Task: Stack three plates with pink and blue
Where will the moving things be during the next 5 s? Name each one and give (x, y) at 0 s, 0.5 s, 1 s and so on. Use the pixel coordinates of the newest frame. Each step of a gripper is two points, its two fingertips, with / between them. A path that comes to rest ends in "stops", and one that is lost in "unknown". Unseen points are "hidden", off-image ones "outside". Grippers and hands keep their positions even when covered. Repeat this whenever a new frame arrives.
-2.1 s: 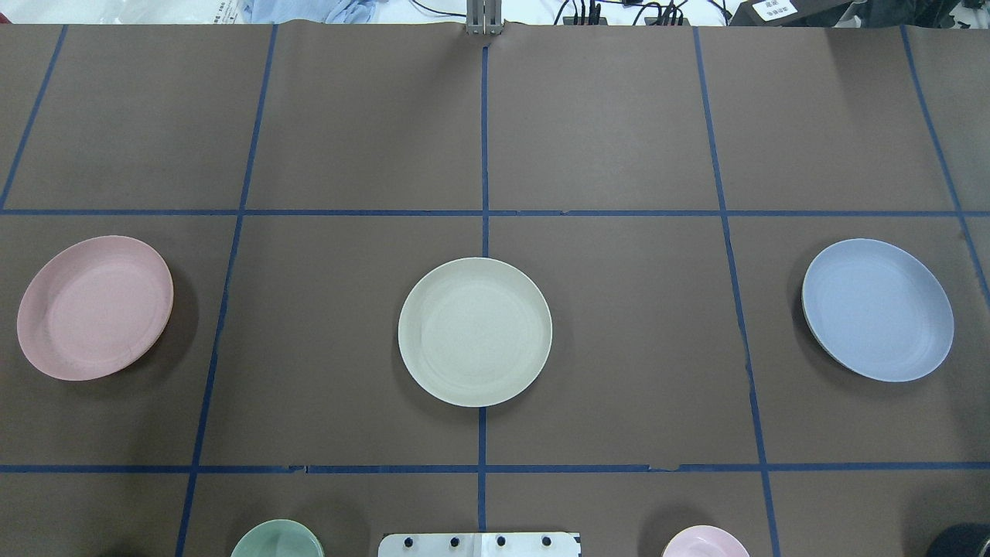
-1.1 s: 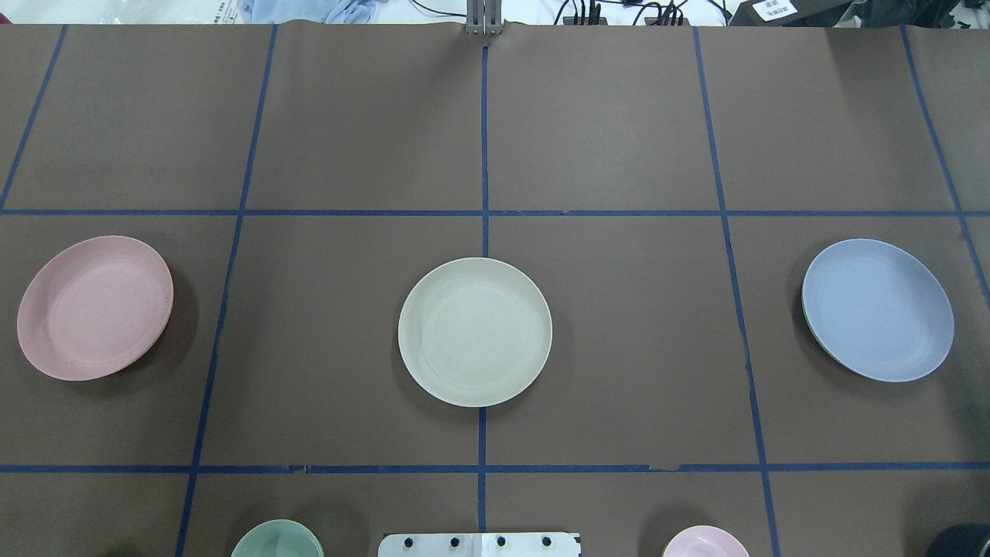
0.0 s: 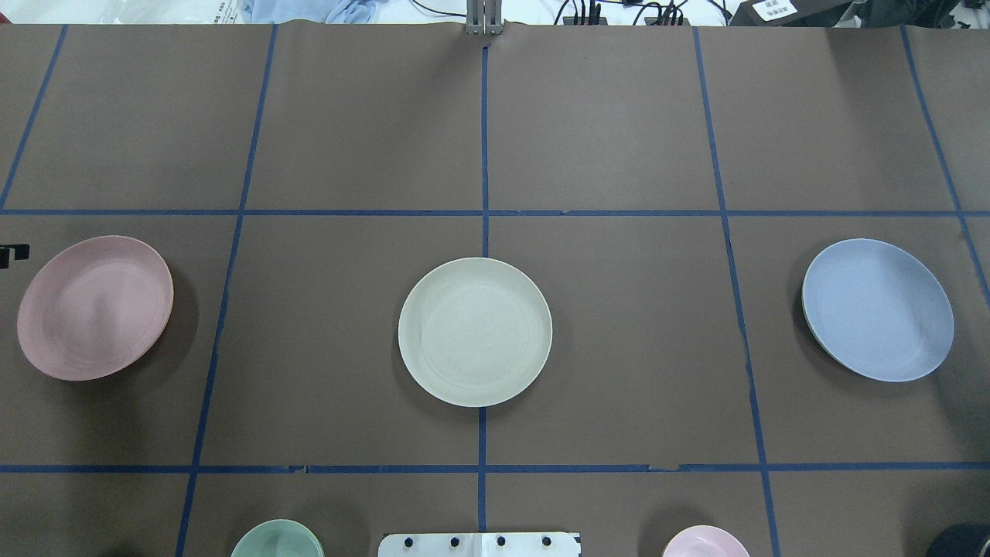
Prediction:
pink plate: (96, 308) (98, 309) (104, 311) (119, 317) (183, 285) (328, 287) (445, 317) (475, 331) stops
robot's left gripper: outside/(28, 253) (25, 277)/(56, 286) (43, 293)/(48, 294) (55, 290)/(57, 291) (110, 263)/(112, 263) (252, 252)/(255, 252) (372, 306)/(375, 306) (396, 320)/(402, 320) (341, 281)/(384, 287) (184, 221)/(234, 249) (137, 205)/(188, 237)
robot's right gripper: outside outside outside outside outside outside outside outside (974, 222)/outside (920, 265)/(970, 259) (928, 305)/(972, 302)

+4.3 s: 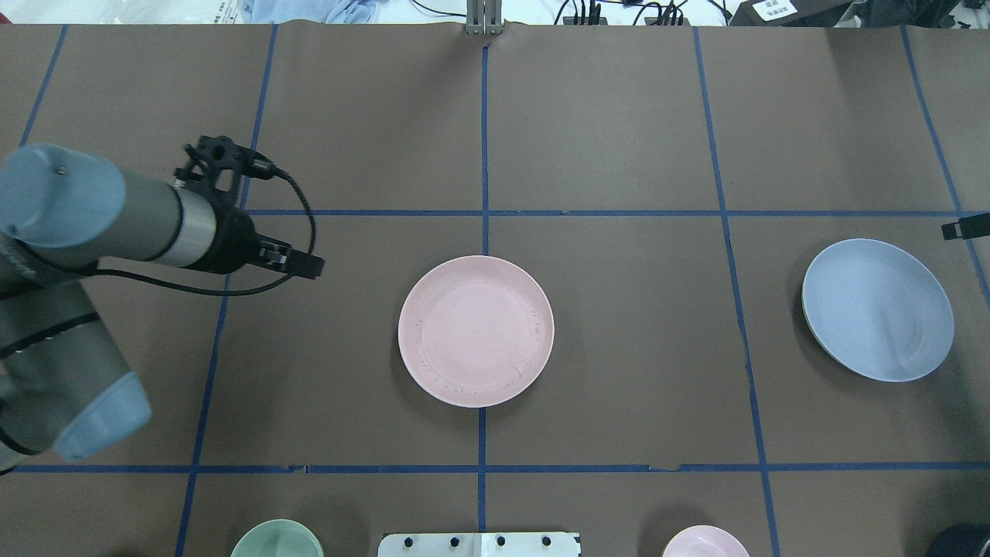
blue plate: (877, 309) (877, 309) (877, 309) (877, 309) (865, 315) (819, 289) (713, 219) (570, 246) (478, 297) (473, 322) (475, 330)
robot's left gripper: (263, 247)/(314, 266) (144, 208)/(195, 239) (136, 205)/(187, 237) (136, 205)/(187, 237) (135, 204)/(186, 236) (112, 184)/(165, 215) (4, 164)/(65, 186) outside outside outside outside
robot's right gripper: (935, 239)/(985, 231) (926, 291)/(974, 286) (927, 316)/(967, 312) (924, 325)/(964, 321) (921, 315)/(928, 314) (885, 286)/(888, 286) (774, 206)/(775, 206) (618, 226)/(621, 226) (550, 297)/(553, 297) (544, 312)/(547, 312) (543, 299)/(589, 300)

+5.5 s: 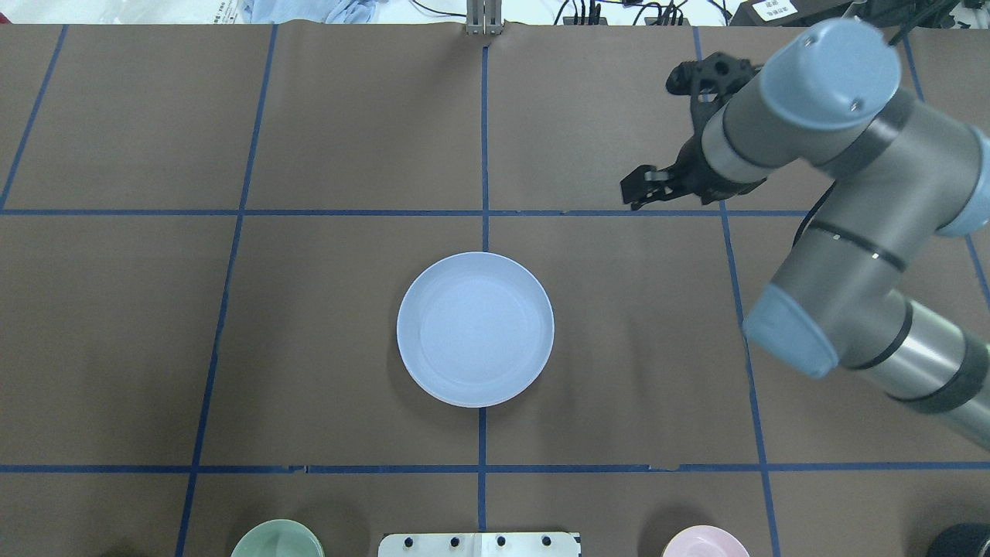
robot's right gripper: (633, 206)/(696, 201) (806, 136)/(865, 116) outside outside outside outside stops

